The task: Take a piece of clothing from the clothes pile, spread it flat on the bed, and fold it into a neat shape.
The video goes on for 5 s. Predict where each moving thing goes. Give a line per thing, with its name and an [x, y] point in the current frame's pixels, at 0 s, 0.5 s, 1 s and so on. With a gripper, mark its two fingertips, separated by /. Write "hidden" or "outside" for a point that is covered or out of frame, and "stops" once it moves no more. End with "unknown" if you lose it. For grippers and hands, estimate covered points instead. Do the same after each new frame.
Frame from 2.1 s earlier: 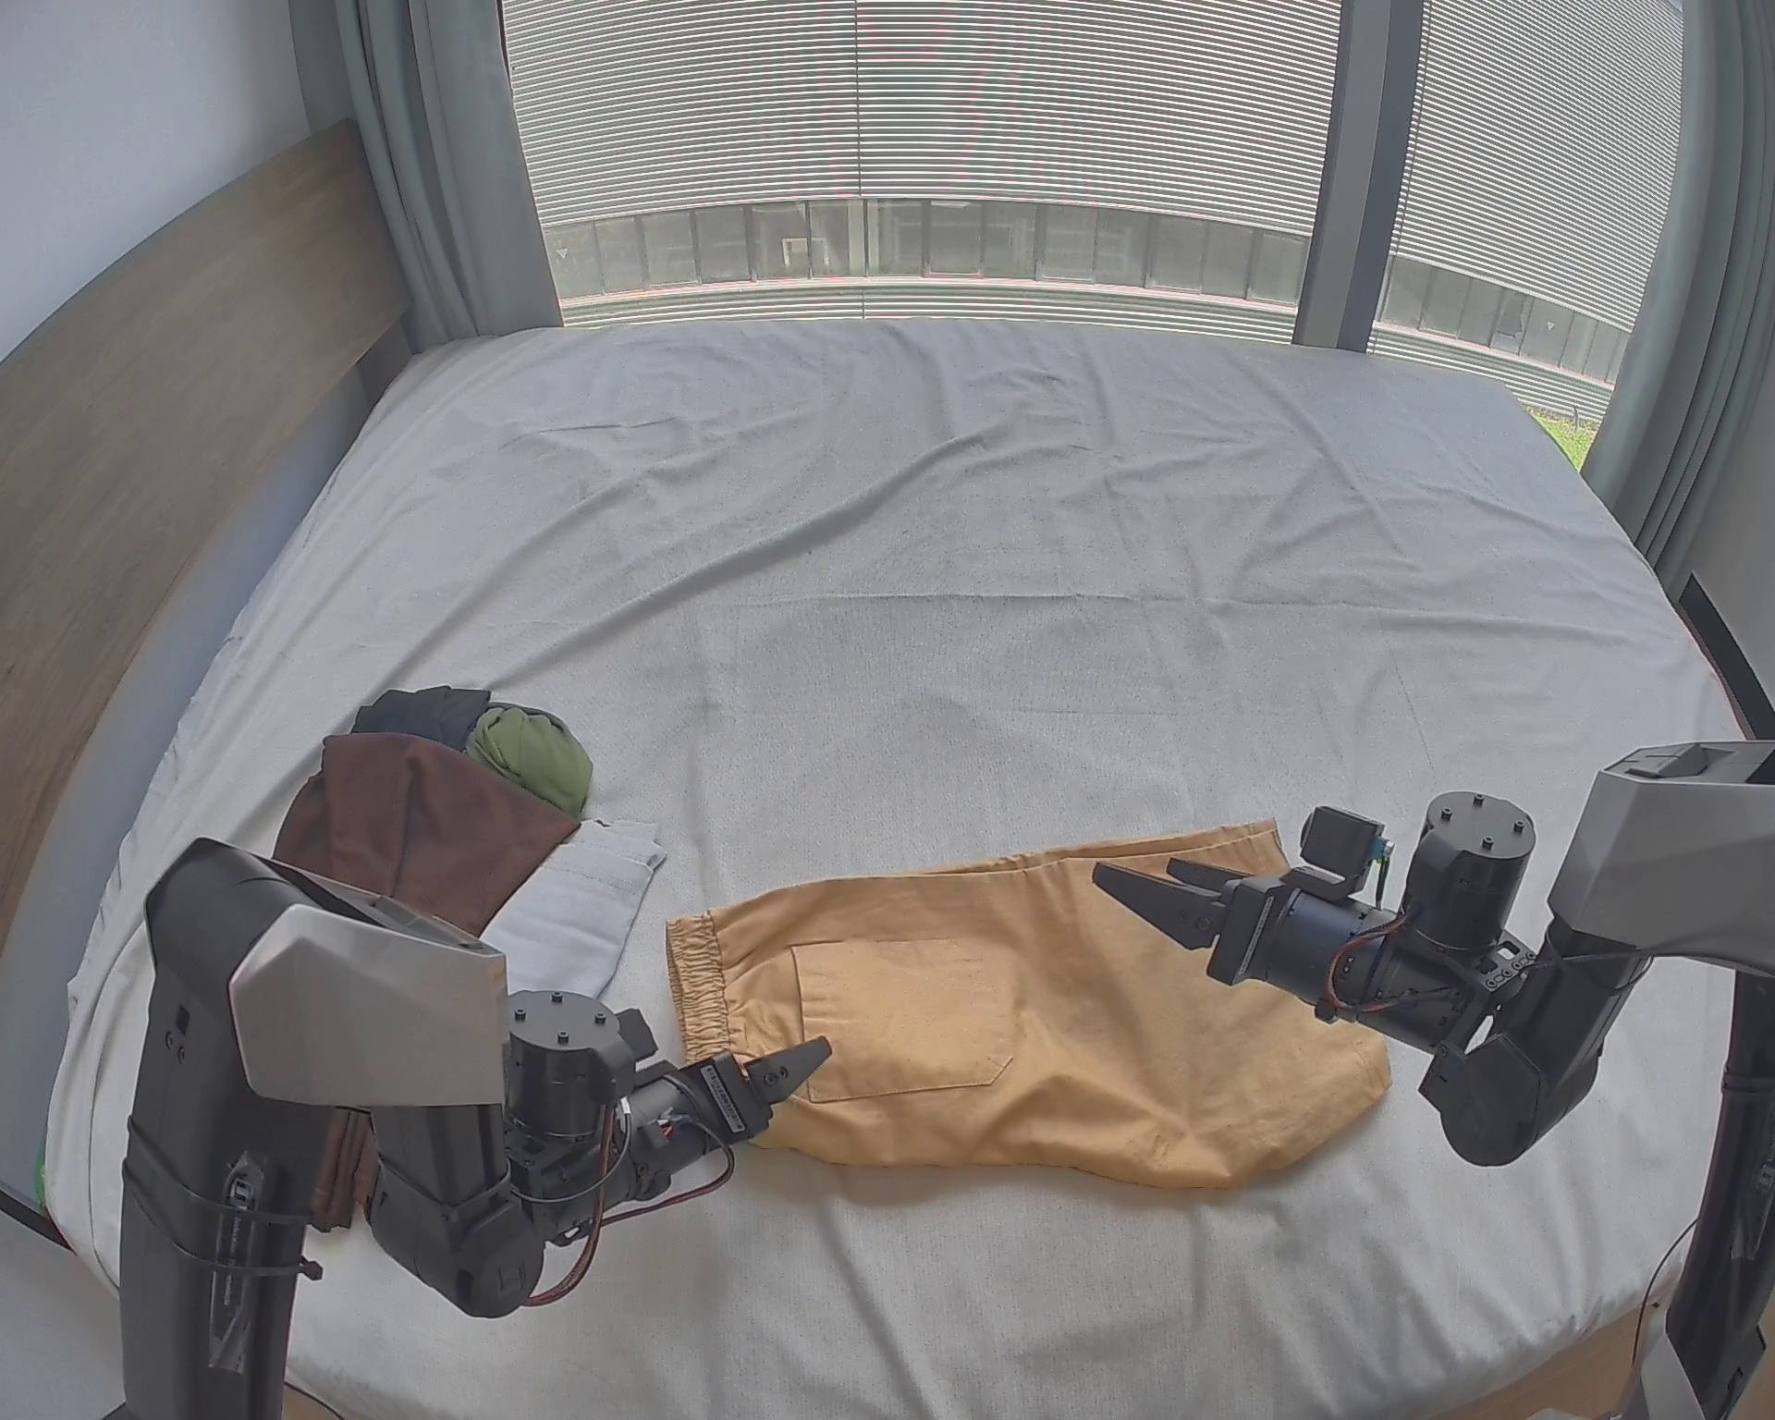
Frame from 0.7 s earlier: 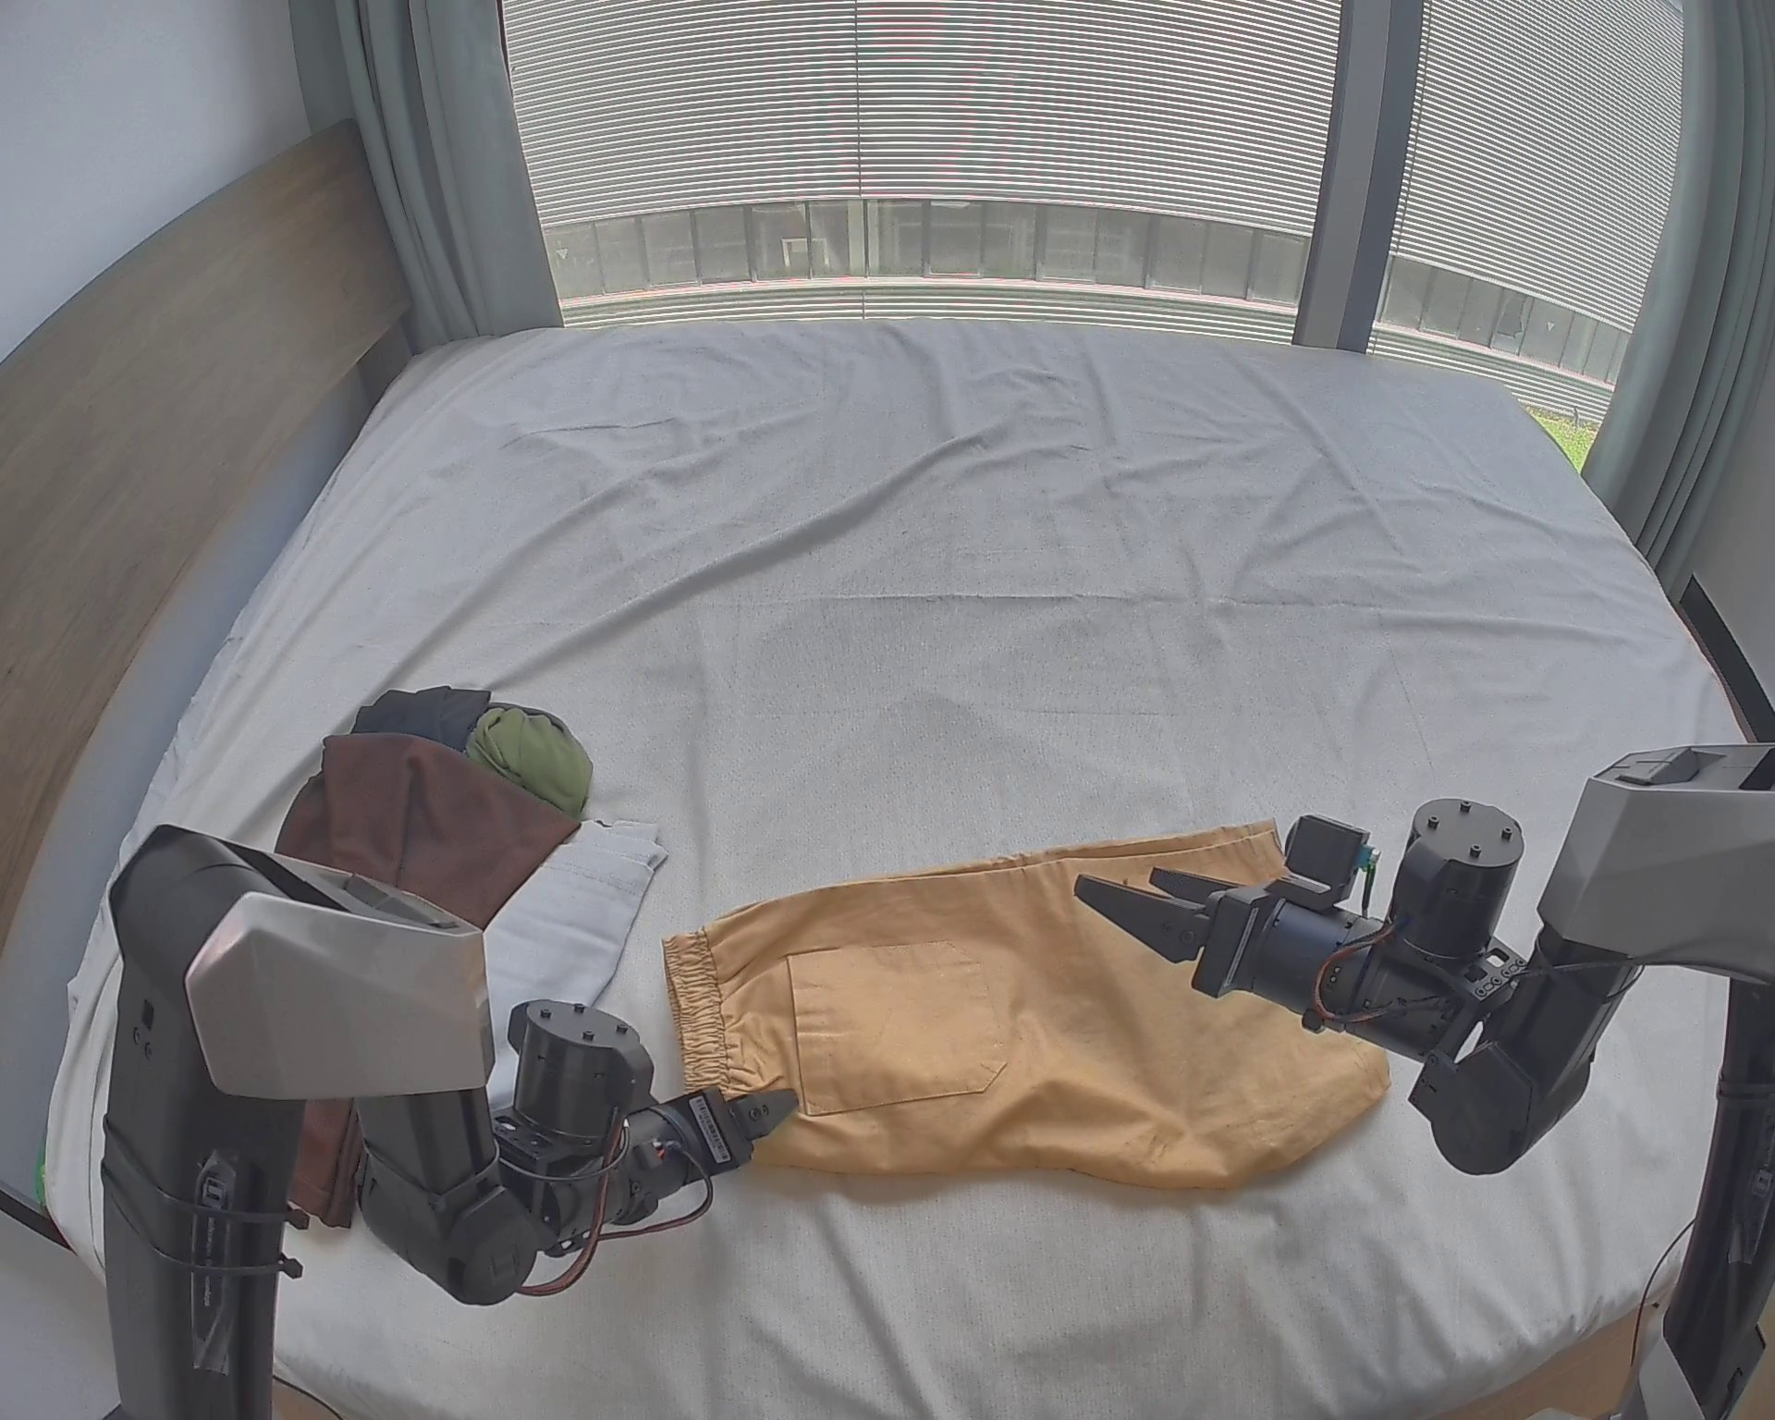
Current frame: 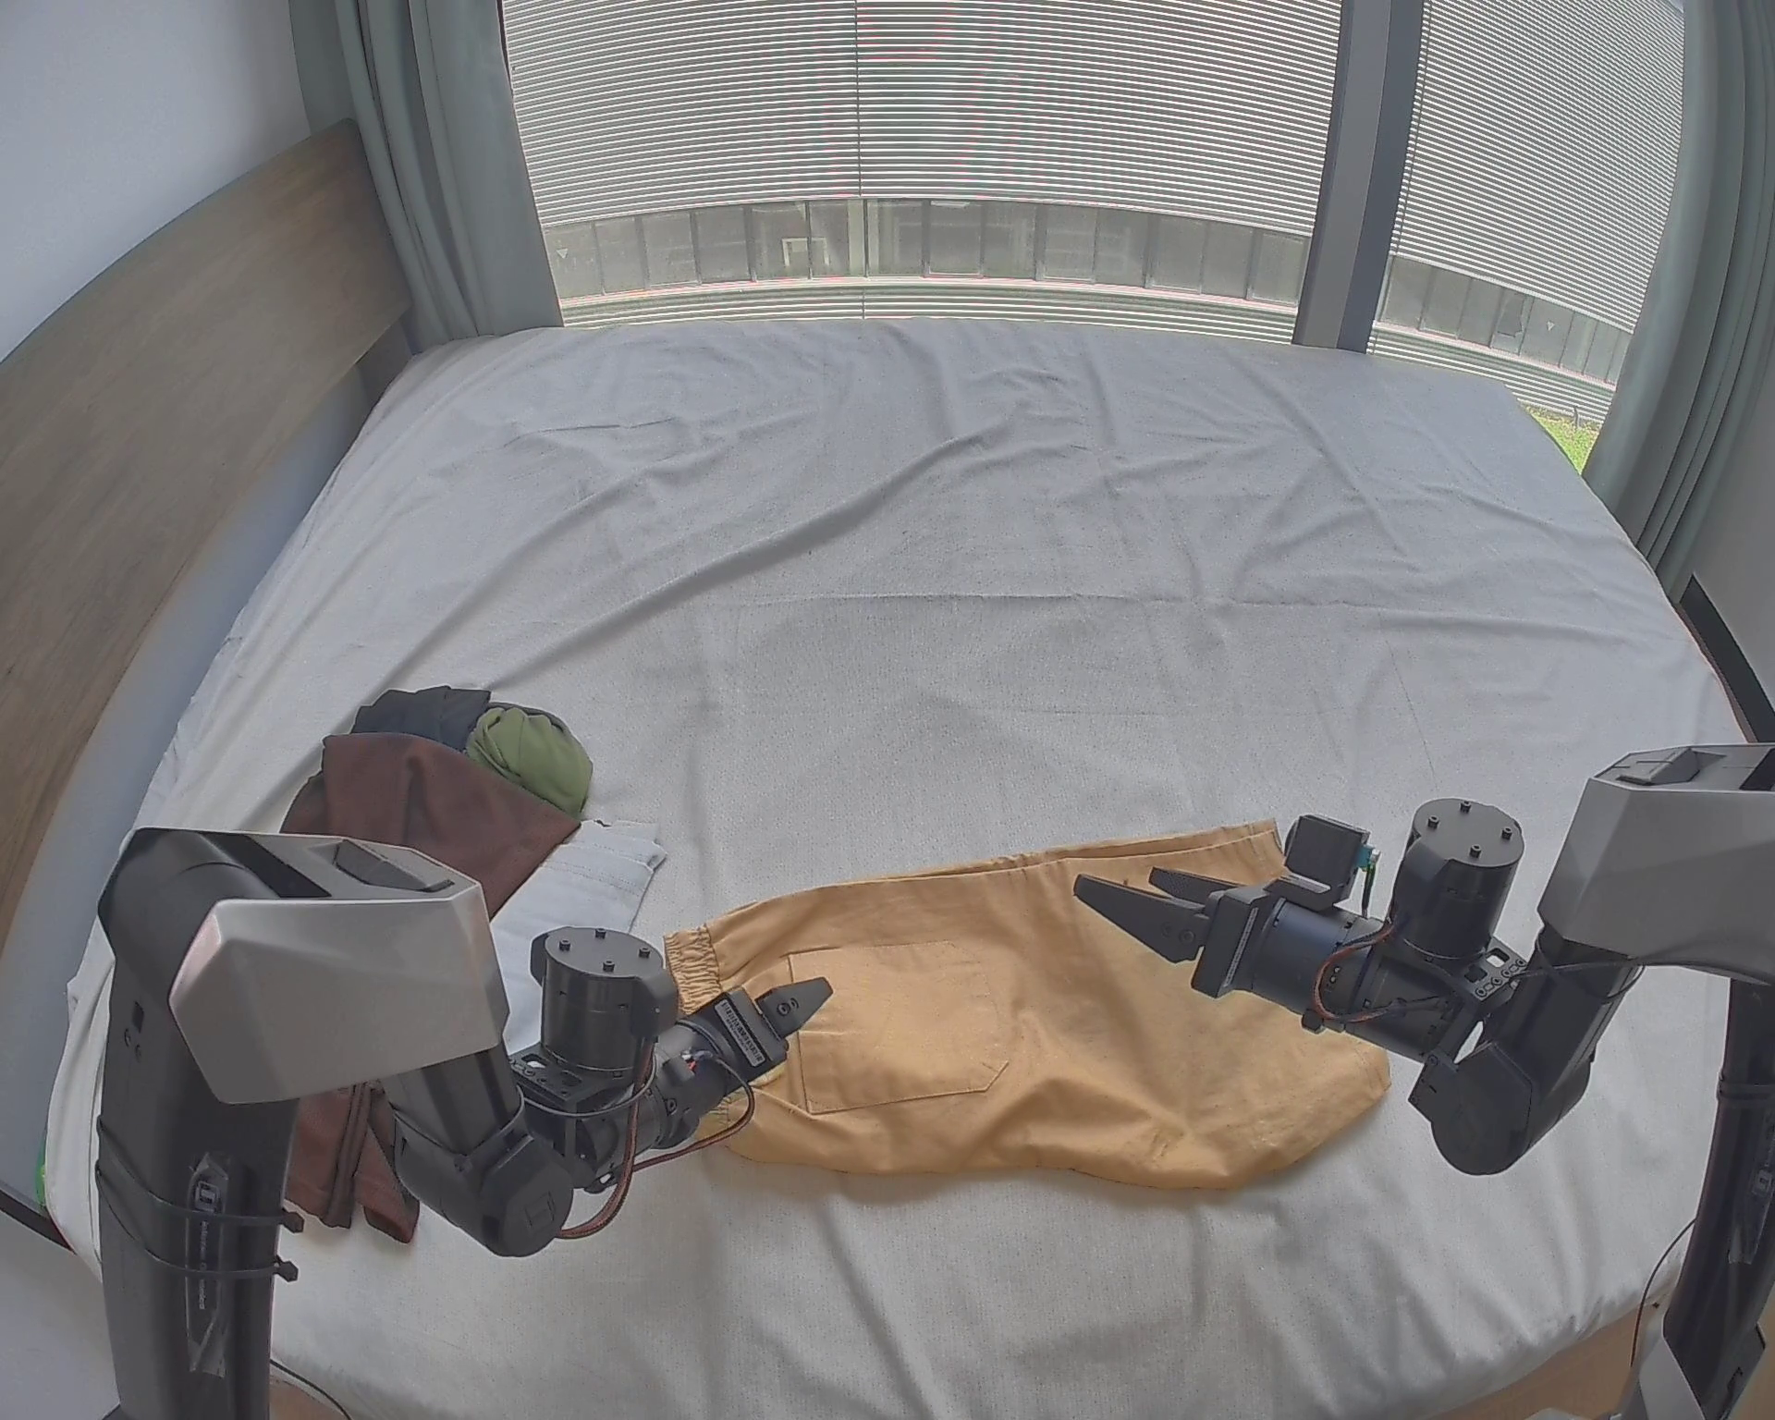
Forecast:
tan shorts: [1034, 1015] [1037, 1015] [987, 1028] [936, 1040] [913, 1045] [930, 1046] [971, 1039] [1012, 1031] [1039, 1027] [1048, 1032] [1058, 1036]
robot's left gripper: [730, 1043]/[823, 985] [747, 1031]/[796, 1000] [707, 1028]/[718, 1022] [627, 1022]/[637, 1015] [589, 1025]/[600, 1018] [659, 991]/[670, 985] [760, 961]/[772, 955] [863, 939]/[876, 934] [947, 930]/[961, 925] [998, 961]/[1012, 957] [1037, 973]/[1052, 969]
robot's right gripper: [1084, 875]/[1158, 866] [1084, 875]/[1158, 867] [1084, 876]/[1157, 867] [1081, 884]/[1155, 875] [1072, 895]/[1147, 885] [1080, 887]/[1154, 878] [1100, 870]/[1173, 864] [1136, 841]/[1207, 839] [1183, 802]/[1252, 807] [1192, 790]/[1260, 797] [1201, 780]/[1268, 789]

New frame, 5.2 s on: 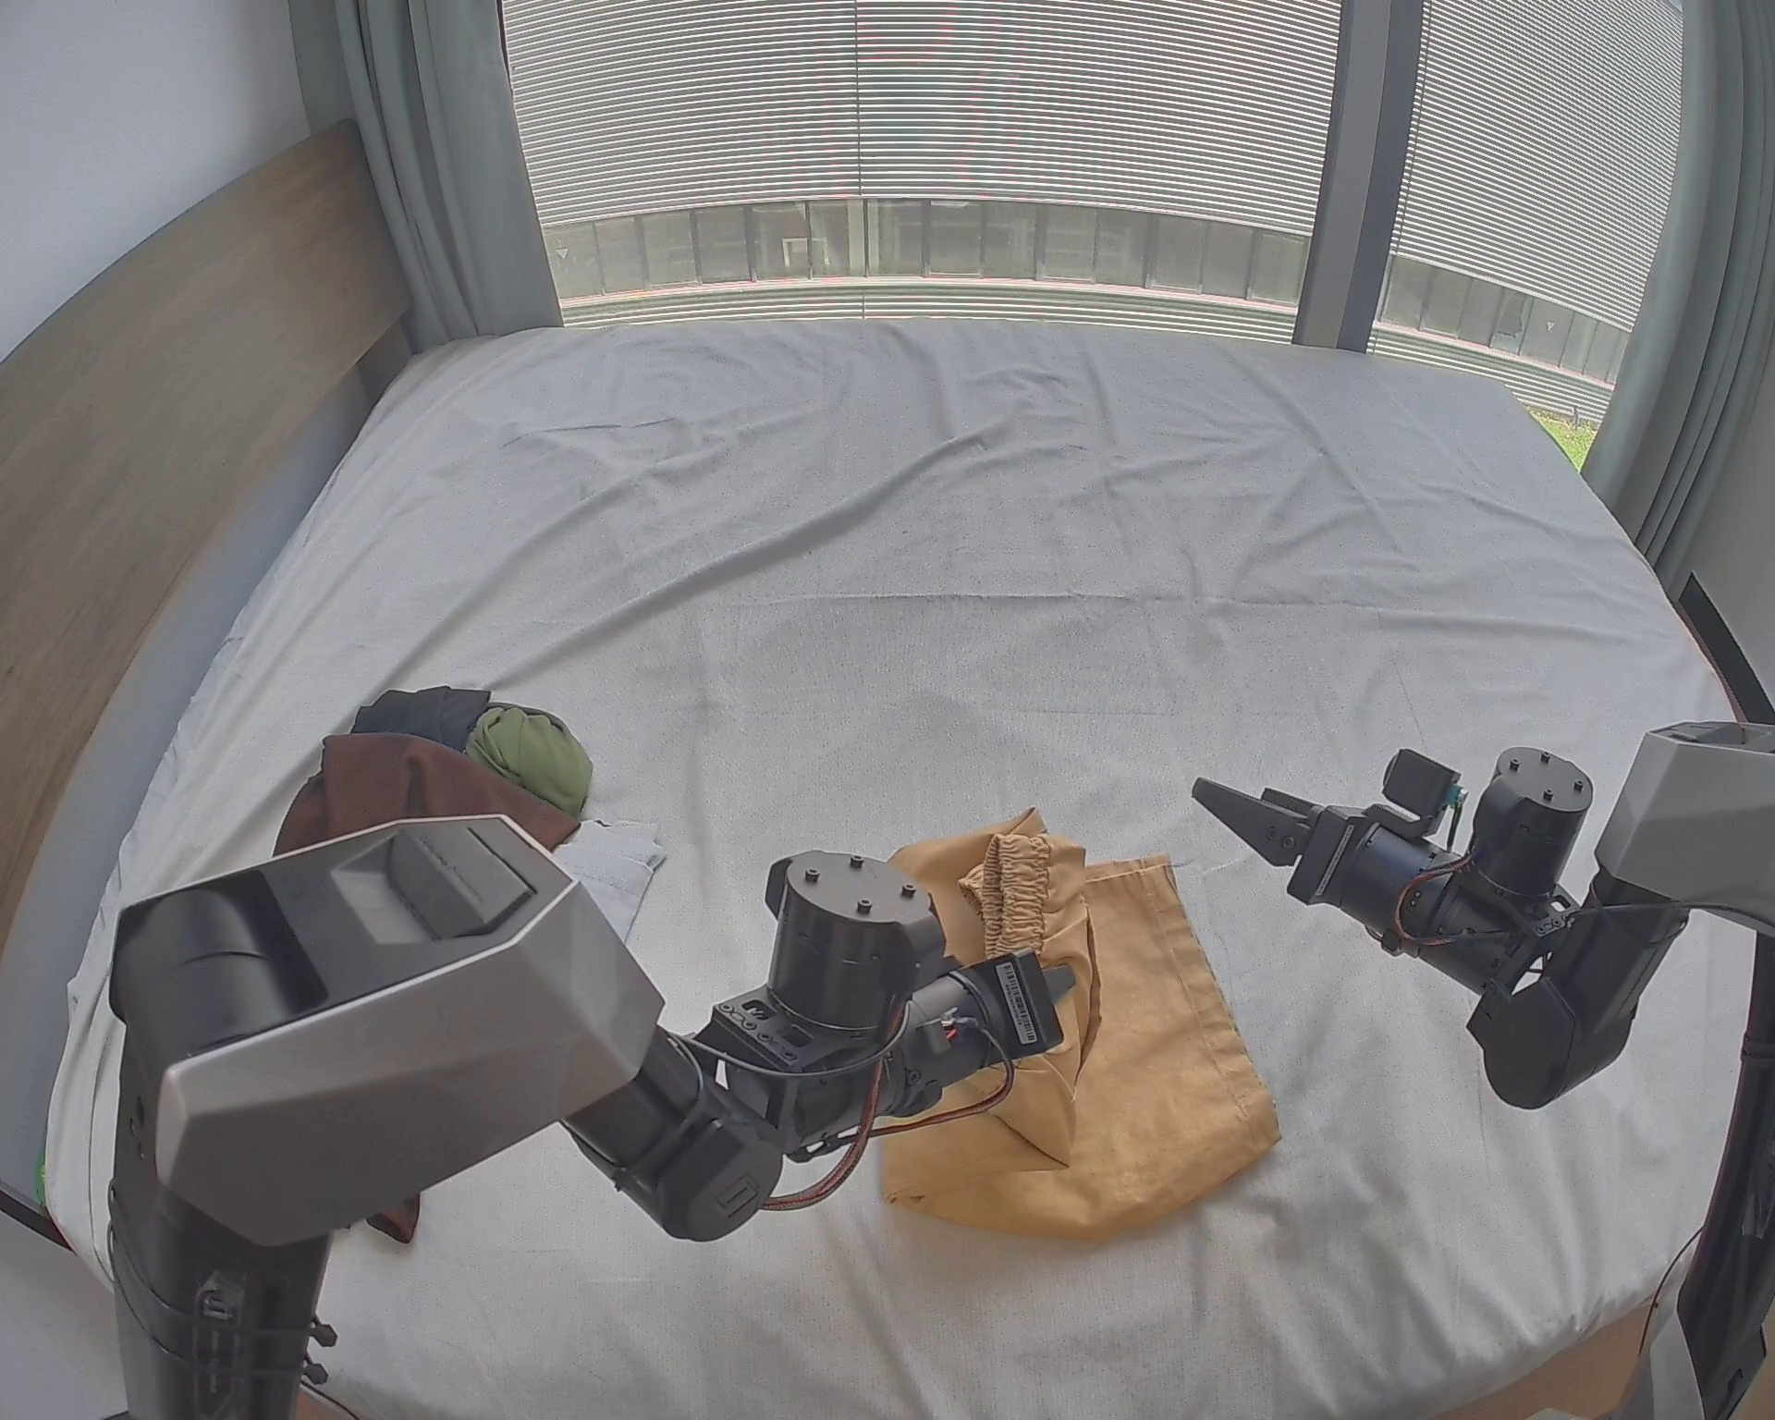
robot's left gripper: [1052, 975]/[1066, 970] [1038, 986]/[1101, 968] [1015, 978]/[1138, 940] [894, 978]/[1017, 940] [712, 956]/[819, 921] [694, 969]/[800, 936] [699, 979]/[805, 947] [704, 983]/[811, 952] [710, 985]/[817, 955] [714, 992]/[823, 962] [717, 1001]/[825, 973]
robot's right gripper: [1203, 779]/[1270, 788] [1203, 778]/[1269, 787] [1203, 785]/[1270, 794] [1187, 890]/[1262, 890] [1186, 1017]/[1268, 1001] [1169, 1067]/[1251, 1049] [1153, 1075]/[1236, 1060] [1134, 1077]/[1217, 1060] [1169, 1071]/[1182, 1068] [1189, 1055]/[1200, 1053] [1211, 1055]/[1221, 1053]

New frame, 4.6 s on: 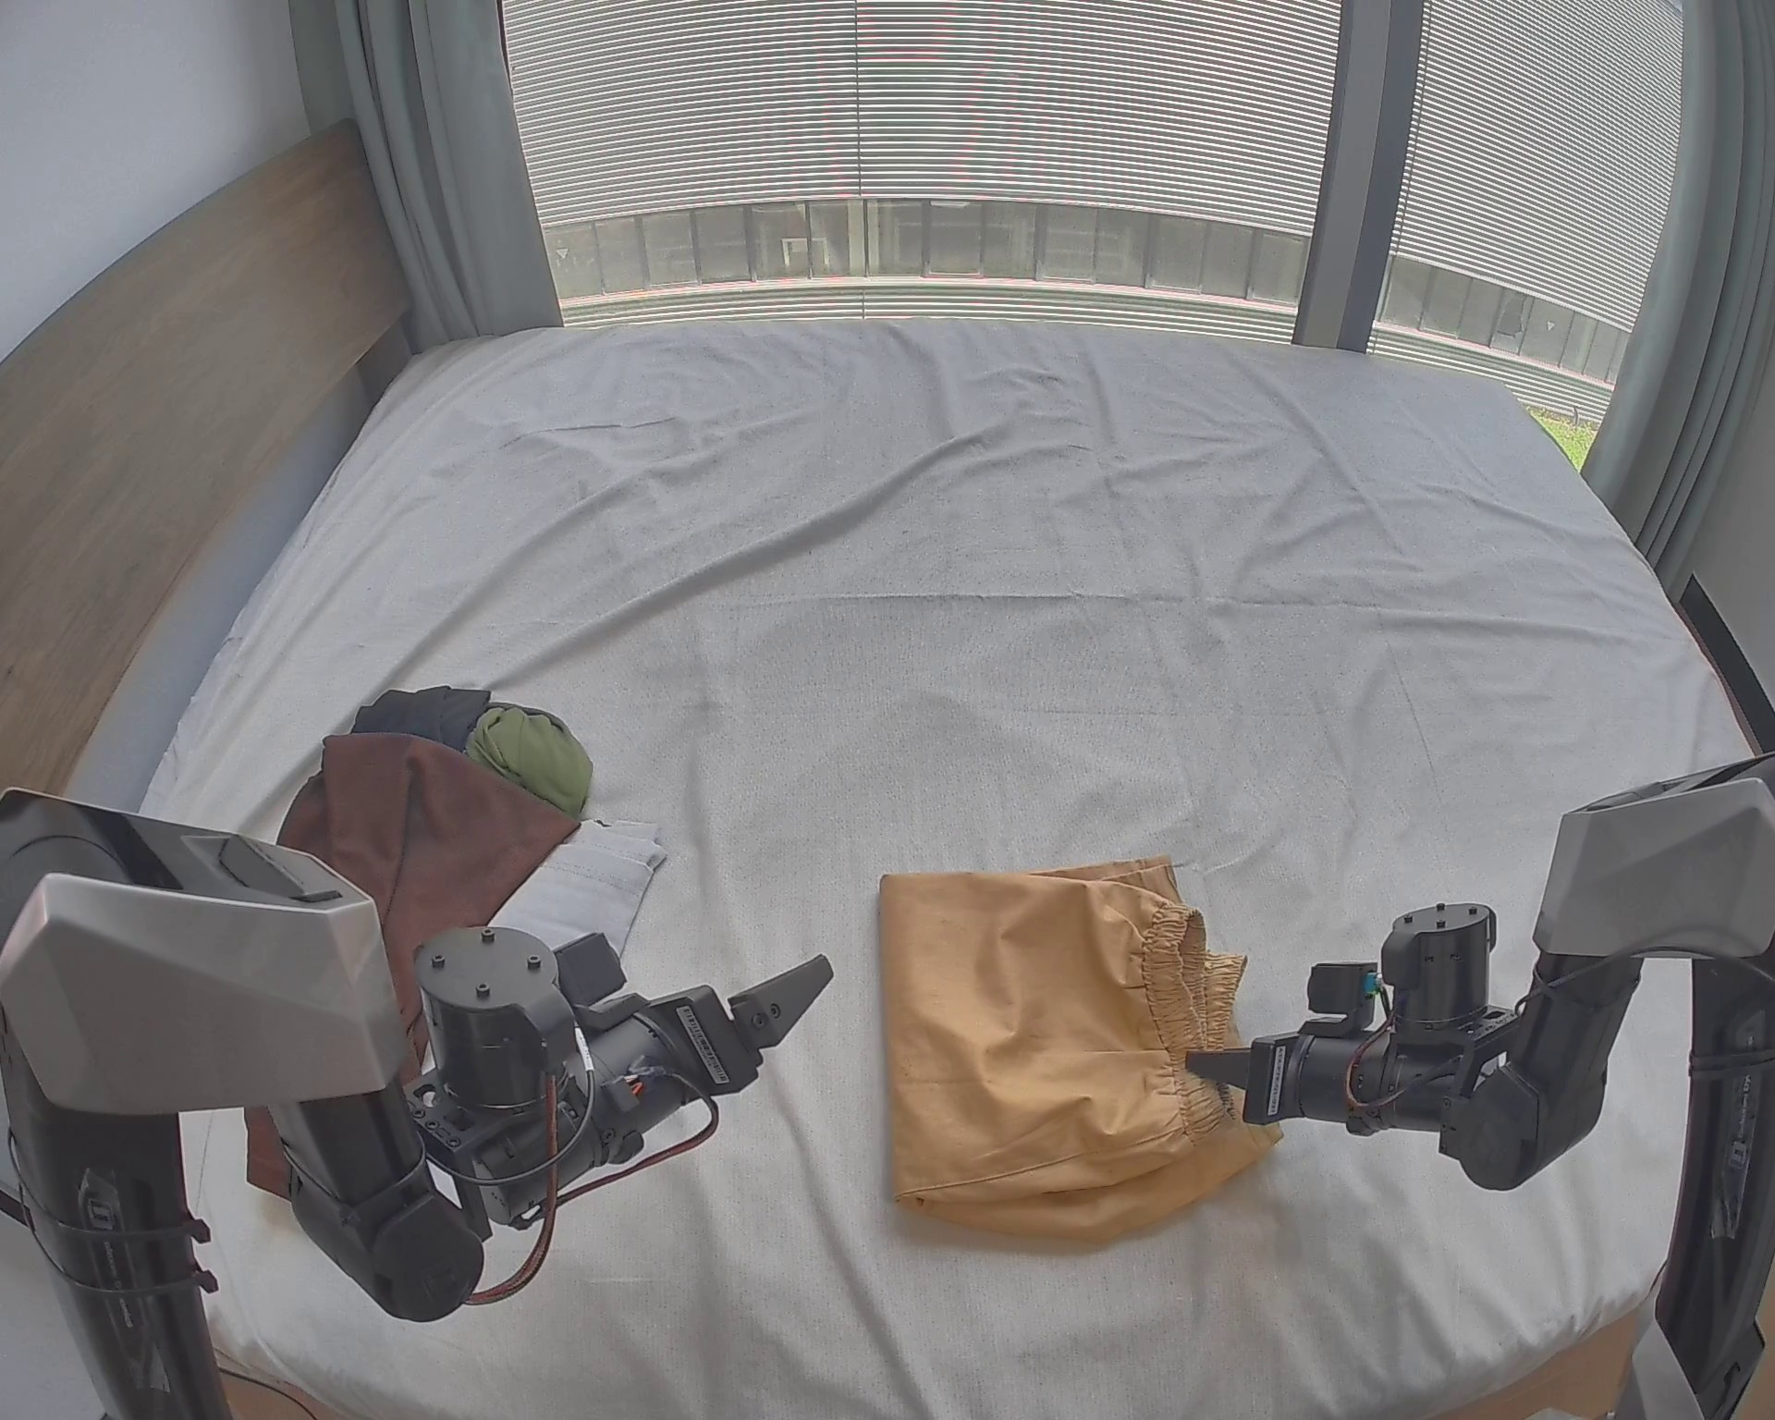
tan shorts: [1068, 1051] [1073, 1051] [1073, 1051] [1072, 1051] [1067, 1051] [1062, 1051] [1046, 1048] [1022, 1006] [998, 963] [971, 900] [943, 833]
robot's left gripper: [714, 994]/[823, 964] [717, 1003]/[826, 975] [717, 1005]/[826, 977] [718, 1005]/[827, 978] [718, 1005]/[827, 977] [717, 1003]/[827, 976] [691, 971]/[803, 946] [666, 941]/[777, 913] [647, 940]/[755, 909] [629, 941]/[736, 910] [621, 937]/[730, 908]
robot's right gripper: [1193, 1051]/[1204, 1049] [1213, 1053]/[1224, 1052] [1184, 1064]/[1267, 1048] [1174, 1091]/[1257, 1074] [1126, 1091]/[1200, 1094] [1132, 1083]/[1182, 1088] [1121, 1076]/[1134, 1076] [1081, 1008]/[1093, 1006] [1048, 931]/[1060, 929] [1007, 786]/[1020, 787] [966, 669]/[980, 673]

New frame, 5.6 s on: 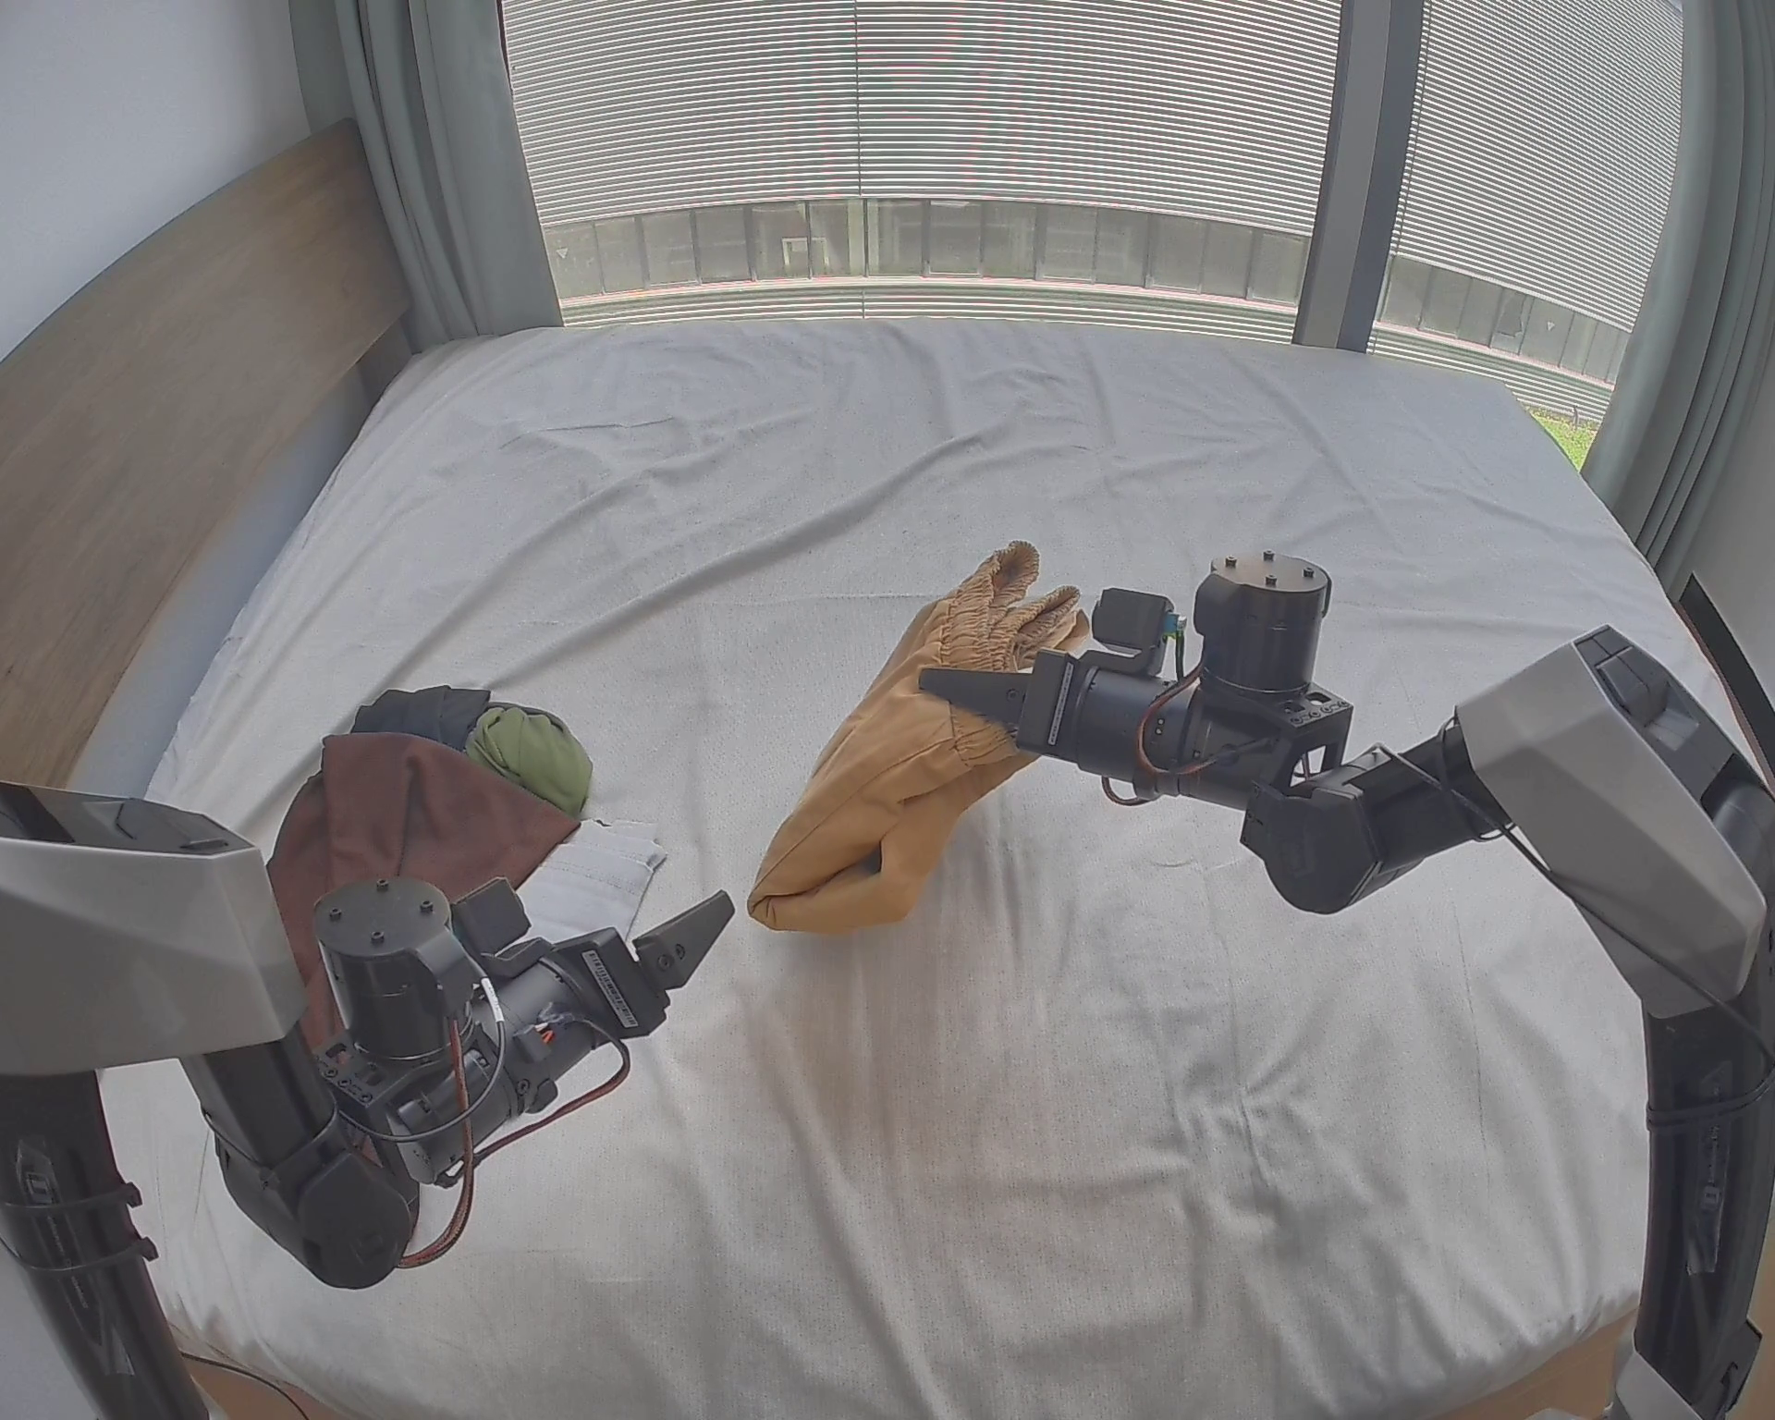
tan shorts: [910, 752] [897, 749] [920, 802] [948, 840] [965, 856] stops
robot's left gripper: [615, 931]/[723, 901] [617, 936]/[724, 906] [620, 946]/[727, 917] [621, 947]/[728, 918] [619, 943]/[726, 914] [619, 939]/[726, 909] [618, 933]/[726, 903] [615, 931]/[722, 901] [614, 930]/[720, 900] [611, 923]/[717, 891] [567, 850]/[675, 817]
robot's right gripper: [927, 669]/[940, 674] [900, 653]/[914, 658] [986, 750]/[999, 753] [1032, 812]/[1045, 814] [1022, 851]/[1074, 857] [1052, 998]/[1122, 995] [973, 1024]/[1046, 1005] [965, 837]/[1029, 842] [985, 895]/[1048, 902] [996, 919]/[1062, 924] [1106, 785]/[1167, 786]

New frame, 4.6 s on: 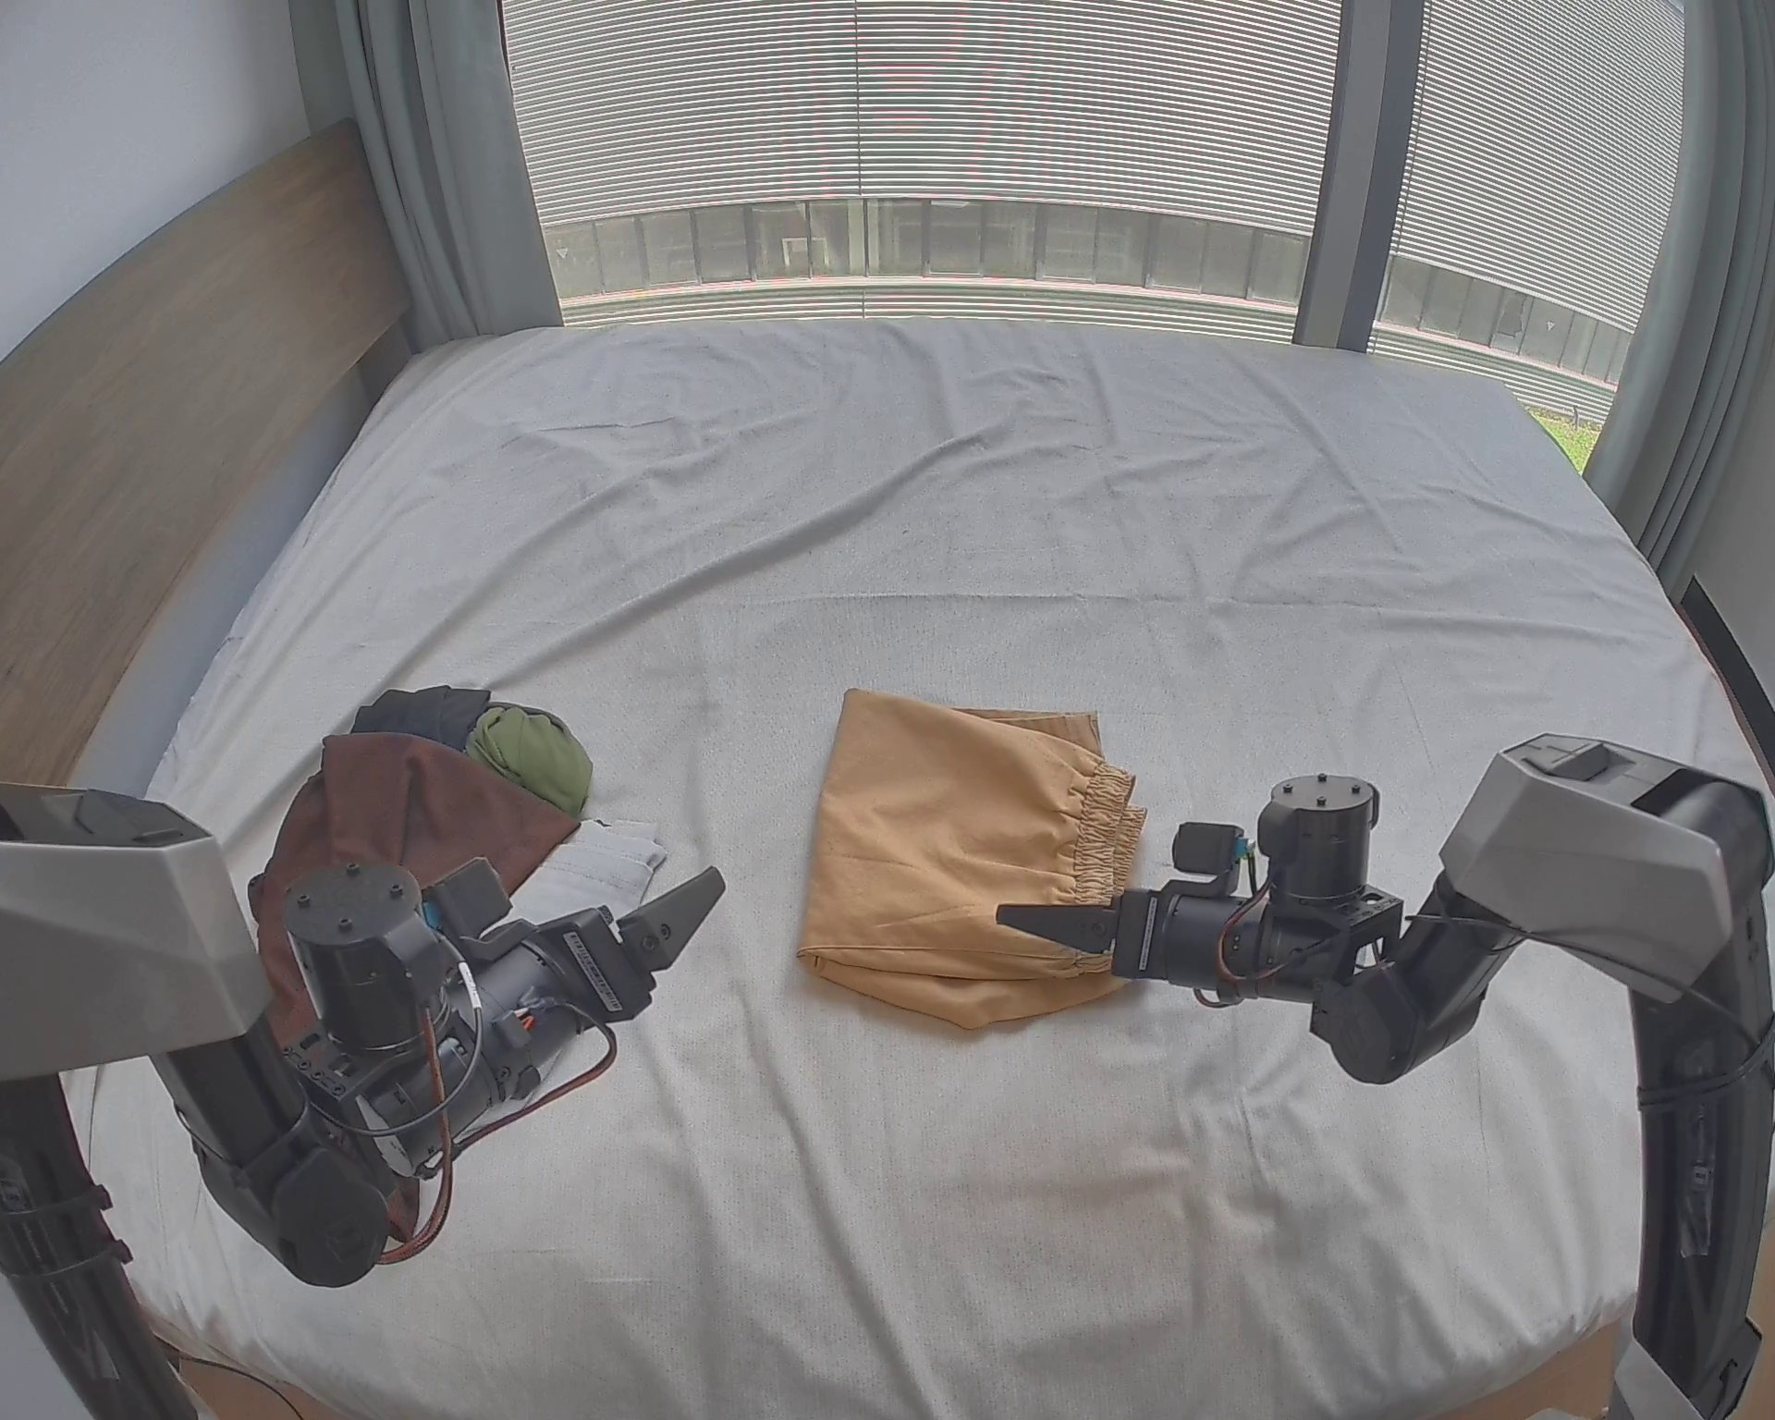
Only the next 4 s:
robot's left gripper: [608, 911]/[715, 879] [544, 835]/[654, 808] [352, 843]/[468, 870] [180, 991]/[269, 1059] [86, 1109]/[174, 1192] [64, 1153]/[179, 1234] [75, 1189]/[200, 1256] stops
robot's right gripper: [1003, 906]/[1068, 912] [1177, 747]/[1233, 741] [1624, 670]/[1643, 641] [1744, 1119]/[1731, 972] [1712, 1242]/[1748, 1106] [1738, 1120]/outside [1701, 1159]/outside [1688, 1170]/outside [1680, 1178]/[1771, 1116]

